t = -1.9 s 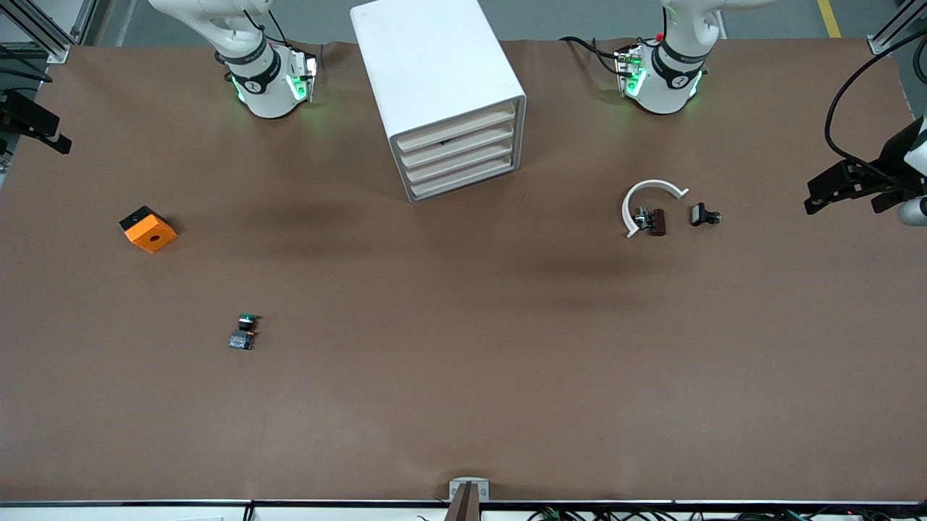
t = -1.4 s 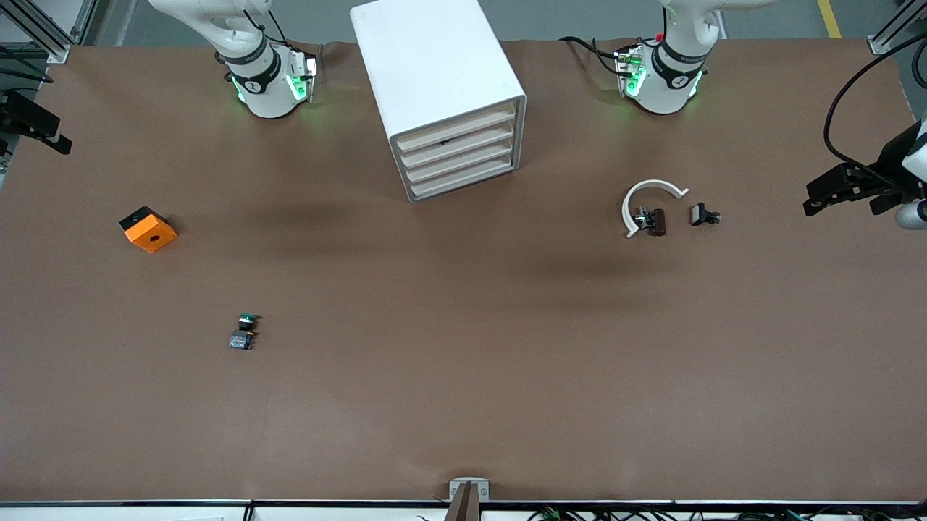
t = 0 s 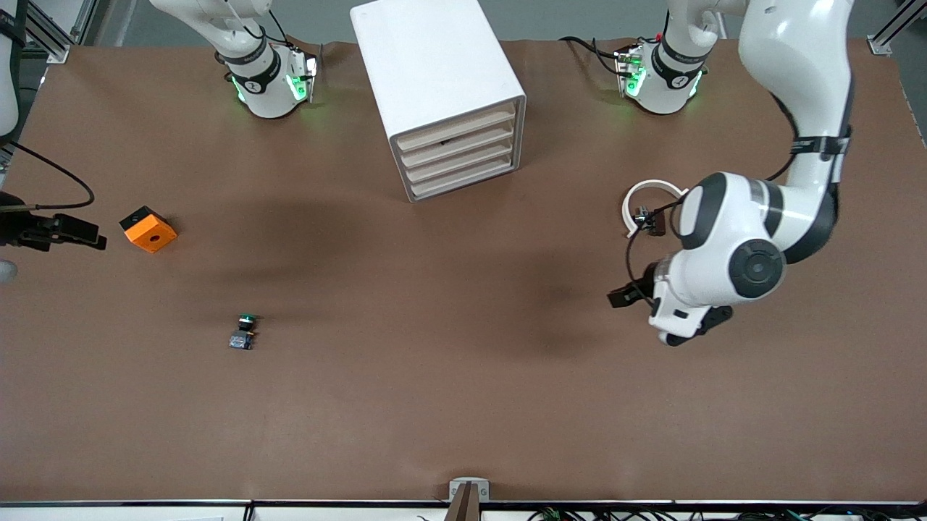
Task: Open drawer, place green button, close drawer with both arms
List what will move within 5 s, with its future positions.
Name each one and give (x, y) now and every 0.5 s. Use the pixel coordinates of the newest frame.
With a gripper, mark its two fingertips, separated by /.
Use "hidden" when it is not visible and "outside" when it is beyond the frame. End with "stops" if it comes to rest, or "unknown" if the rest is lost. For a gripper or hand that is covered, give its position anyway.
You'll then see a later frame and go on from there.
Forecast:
green push button: (243, 331) (243, 331) (243, 331) (243, 331) (243, 331) (243, 331) (243, 331) (243, 333) (272, 323) (304, 310) (337, 298)
robot's left gripper: (614, 295)/(651, 275) (553, 281)/(578, 248) (531, 255)/(544, 219) (521, 220)/(527, 189) (514, 201)/(517, 174) (505, 187)/(506, 163) (498, 166)/(499, 153) (495, 161)/(496, 148) (489, 147)/(489, 134) (489, 140)/(489, 138) (491, 146)/(491, 144)
robot's right gripper: (51, 246)/(103, 245) (123, 299)/(168, 303) (188, 320)/(228, 323) (207, 333)/(245, 336) (215, 336)/(252, 340) (220, 337)/(256, 342) (230, 339)/(253, 343) (234, 341)/(249, 345) (256, 334)/(271, 340) (284, 326)/(298, 335) (324, 303)/(338, 313)

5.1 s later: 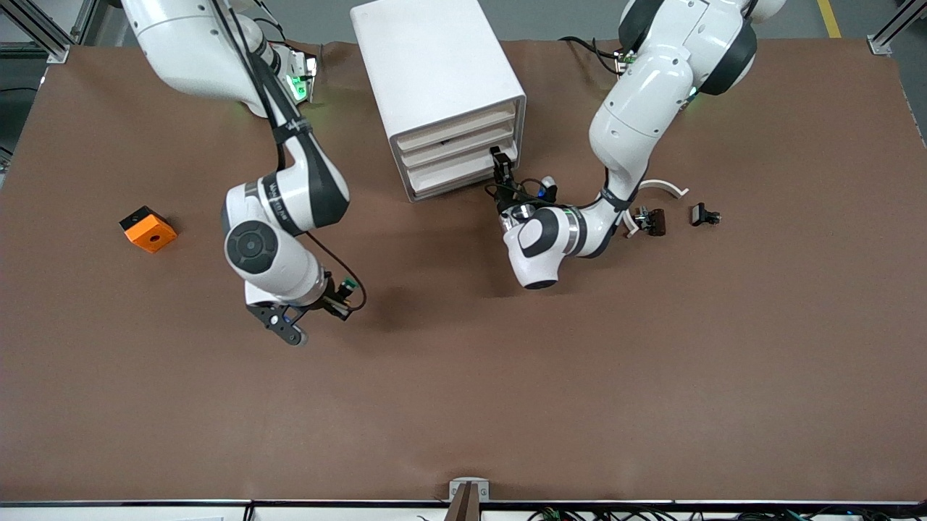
green push button: (342, 297) (392, 268) (422, 236) (442, 213) (449, 203) (454, 202) stops
white drawer: (455, 155) (459, 165) (466, 179) stops
robot's left gripper: (493, 149)/(493, 146) (498, 173)/(498, 169) (501, 196)/(501, 191) (502, 206)/(502, 201) (501, 214)/(503, 198) (513, 248)/(514, 222) (530, 278)/(540, 242) (535, 312)/(553, 276) (550, 351)/(576, 321) (528, 351)/(564, 330) (510, 325)/(548, 307)
robot's right gripper: (330, 300)/(344, 310) (375, 270)/(388, 283) (406, 236)/(418, 249) (425, 211)/(436, 224) (436, 201)/(448, 213) (441, 202)/(452, 213) (443, 205)/(457, 219) (436, 193)/(464, 218) (388, 205)/(427, 228) (278, 215)/(328, 231) (125, 212)/(181, 215)

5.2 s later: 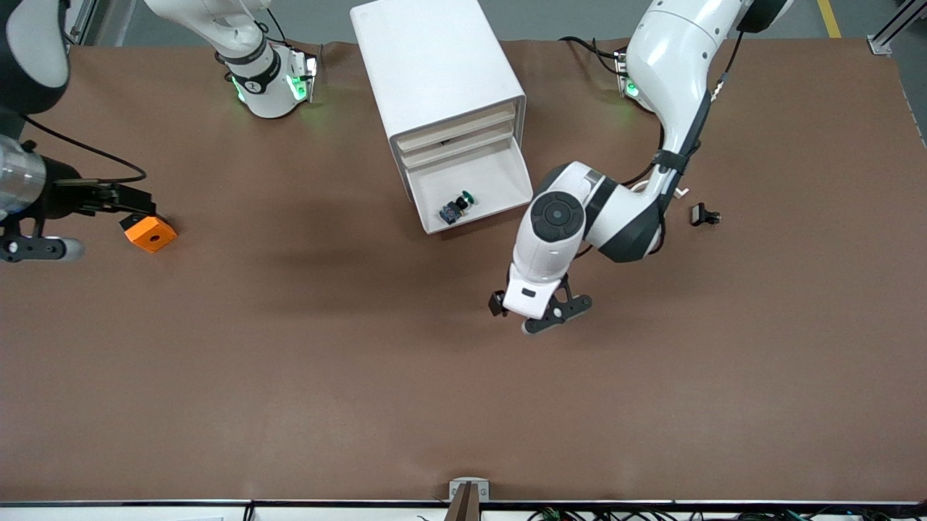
green push button: (456, 207) (456, 207) (456, 207) (455, 207) hidden hidden hidden hidden (436, 165) stops
white drawer: (468, 184) (468, 184) (468, 184) (466, 181) (461, 169) (456, 159) stops
robot's left gripper: (502, 309)/(540, 292) (482, 287)/(520, 275) (473, 270)/(509, 258) (459, 248)/(494, 236) (449, 222)/(484, 211) (438, 206)/(471, 192) (434, 194)/(465, 176) (437, 188)/(466, 167) (448, 215)/(479, 195) (506, 278)/(542, 262) (598, 285)/(641, 278)
robot's right gripper: (95, 210)/(151, 209) (69, 213)/(124, 209) (48, 211)/(104, 206) (15, 199)/(72, 197) (5, 176)/(64, 173) (1, 165)/(62, 161) (21, 159)/(80, 154) (22, 150)/(80, 148) (20, 148)/(78, 148) (10, 145)/(71, 146) (8, 145)/(70, 146)

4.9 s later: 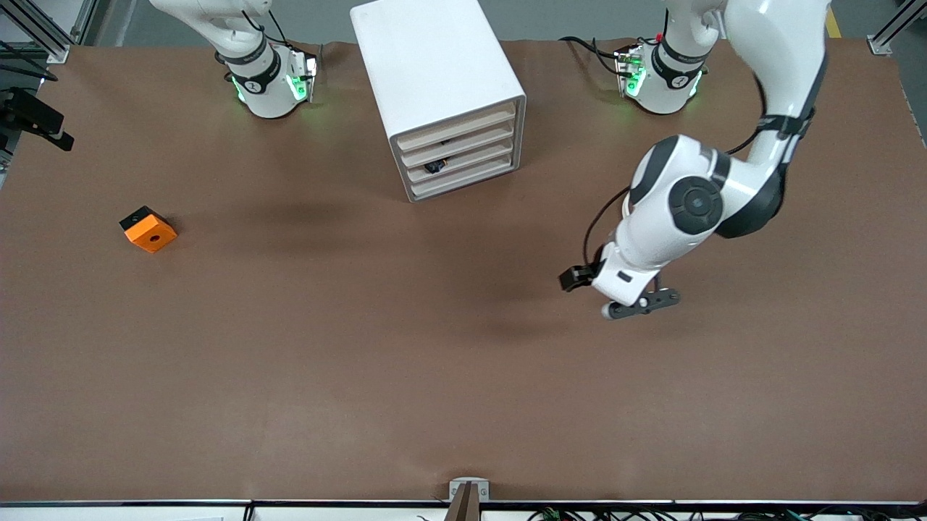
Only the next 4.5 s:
robot's left gripper: (569, 287)/(610, 277) (676, 279)/(722, 273) (754, 259)/(808, 255) (781, 260)/(836, 254) (788, 262)/(843, 255) (787, 261)/(842, 255) (799, 260)/(855, 255) (825, 221)/(888, 215) stops

